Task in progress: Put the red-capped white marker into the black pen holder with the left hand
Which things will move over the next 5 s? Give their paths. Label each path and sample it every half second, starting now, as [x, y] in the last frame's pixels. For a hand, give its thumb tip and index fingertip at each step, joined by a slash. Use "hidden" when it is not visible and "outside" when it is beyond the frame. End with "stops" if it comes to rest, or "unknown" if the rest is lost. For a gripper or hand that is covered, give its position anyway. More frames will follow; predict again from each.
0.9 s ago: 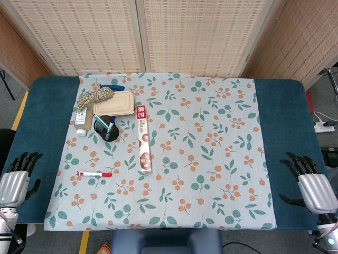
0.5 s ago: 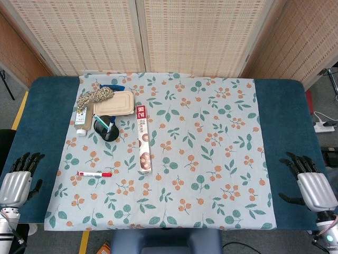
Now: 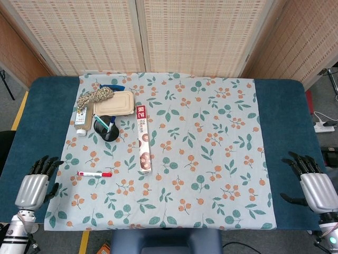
red-capped white marker: [95, 174] [95, 174] [95, 174] [95, 175] [95, 175] [95, 177] [93, 176] [87, 162] [88, 144] [97, 127] [103, 123]
left robot hand: [58, 183]/[63, 162] [92, 183]/[99, 163] [95, 180]/[100, 162] [98, 179]/[102, 167] [100, 178]/[102, 167] [101, 178]/[103, 170] [100, 177]/[102, 172] [93, 165]/[96, 159] [91, 147]/[94, 141] [96, 127]/[98, 119] [101, 123]/[102, 112]

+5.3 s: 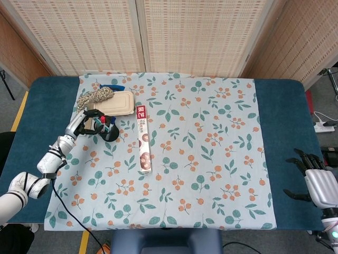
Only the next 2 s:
red-capped white marker: [105, 126] [108, 131] [109, 134] stops
left robot hand: [102, 126]/[104, 115] [104, 127]/[107, 108] [95, 127]/[100, 107] [52, 149]/[57, 131] [30, 169]/[31, 145]
right robot hand: [284, 189]/[286, 160] [284, 189]/[286, 160] [283, 190]/[284, 161] [279, 194]/[279, 164] [277, 195]/[277, 165]

